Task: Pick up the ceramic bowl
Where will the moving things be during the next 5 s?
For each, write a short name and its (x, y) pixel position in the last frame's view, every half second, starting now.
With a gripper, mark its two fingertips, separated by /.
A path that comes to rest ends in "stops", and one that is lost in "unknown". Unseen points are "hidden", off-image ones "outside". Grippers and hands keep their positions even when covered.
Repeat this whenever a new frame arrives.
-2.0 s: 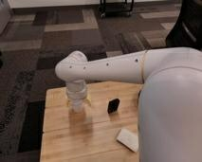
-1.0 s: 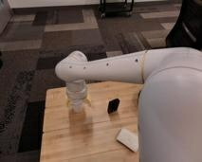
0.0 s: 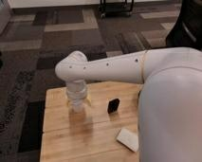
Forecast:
robot's right gripper: (72, 105)/(91, 103) (72, 105)/(91, 103) (74, 102)/(94, 100) (80, 96)/(100, 95) (94, 90)/(113, 90) (106, 87)/(125, 87) (110, 87)/(129, 87) (110, 87)/(129, 87) (111, 87)/(130, 87) (116, 87)/(135, 87) (121, 88)/(139, 88)

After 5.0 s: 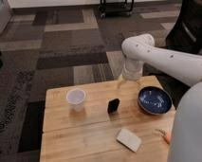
dark blue ceramic bowl: (155, 101) (155, 101) (155, 101) (155, 101) (155, 101) (155, 101) (155, 101) (155, 101) (154, 100) (153, 98) (151, 97)
robot's right gripper: (121, 88)/(139, 88) (124, 88)/(142, 89) (128, 91)/(146, 91) (130, 93)/(148, 94) (130, 96)/(147, 97) (131, 98)/(147, 99) (129, 100)/(145, 100) (131, 100)/(142, 100) (137, 97)/(138, 97) (138, 92)/(139, 92) (139, 88)/(140, 88)

